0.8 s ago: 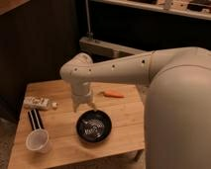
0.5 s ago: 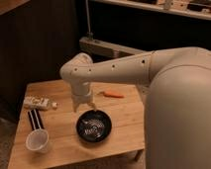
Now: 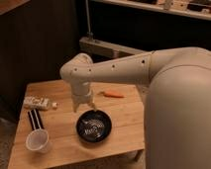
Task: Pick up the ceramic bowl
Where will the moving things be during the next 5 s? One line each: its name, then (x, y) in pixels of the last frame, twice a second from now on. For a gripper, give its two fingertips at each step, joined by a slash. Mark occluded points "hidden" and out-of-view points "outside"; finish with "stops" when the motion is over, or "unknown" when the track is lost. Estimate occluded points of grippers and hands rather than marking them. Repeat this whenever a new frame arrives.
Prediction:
black ceramic bowl: (94, 127) (94, 127) (94, 127) (94, 127) (94, 127) (94, 127) (94, 127) (94, 127) (94, 127) (90, 128) (84, 128)
robot's right gripper: (75, 110)/(95, 108) (75, 110)/(95, 108) (75, 110)/(95, 108) (78, 109)/(98, 108) (94, 109)/(113, 111) (105, 114)/(121, 117) (100, 120)/(117, 120) (98, 124)/(115, 123) (97, 125)/(113, 124) (99, 125)/(106, 125) (98, 118)/(99, 118)

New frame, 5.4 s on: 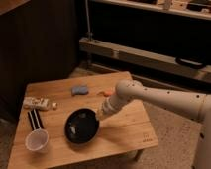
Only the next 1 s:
black ceramic bowl: (82, 126) (85, 125) (88, 122)
robot's right gripper: (98, 117)/(99, 117) (102, 116)/(103, 116) (105, 114)/(106, 114)

